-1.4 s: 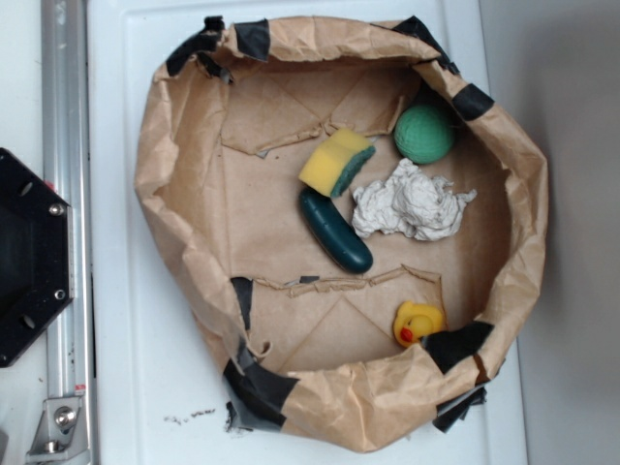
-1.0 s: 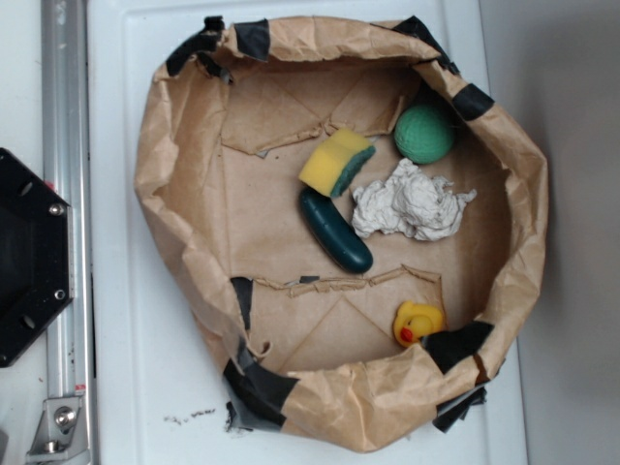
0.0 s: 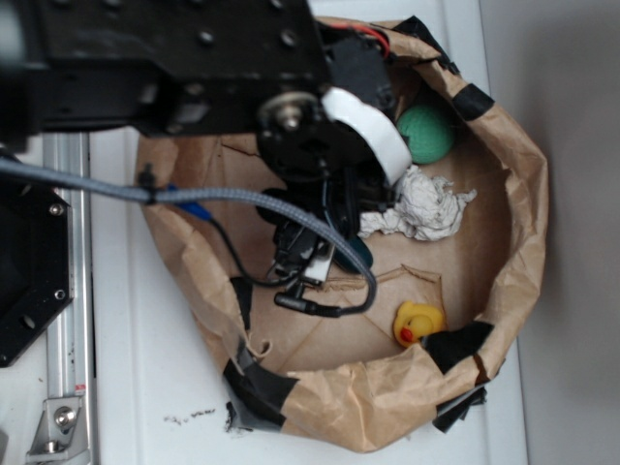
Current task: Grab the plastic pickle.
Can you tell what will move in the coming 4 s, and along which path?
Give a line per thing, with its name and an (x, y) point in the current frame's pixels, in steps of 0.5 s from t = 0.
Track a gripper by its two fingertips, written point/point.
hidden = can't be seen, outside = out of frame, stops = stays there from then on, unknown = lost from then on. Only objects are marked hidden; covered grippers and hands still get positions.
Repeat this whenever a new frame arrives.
dark green plastic pickle: (334, 231) (334, 231) hidden hidden hidden (311, 242) (287, 224) (279, 225) (300, 231)
yellow and green sponge: hidden hidden hidden hidden (343, 176) hidden (287, 179) (268, 174) (294, 175)
crumpled white paper: (412, 203) (412, 203) (412, 203) (415, 206) (419, 208) (428, 208) stops
black robot gripper: (283, 201)/(354, 219) (284, 201)/(354, 220) (294, 242)/(356, 254) (282, 258)/(348, 276) (282, 259)/(351, 276) (310, 231)/(372, 254) (304, 199)/(356, 224) (303, 204)/(330, 221) (327, 212)/(349, 227)

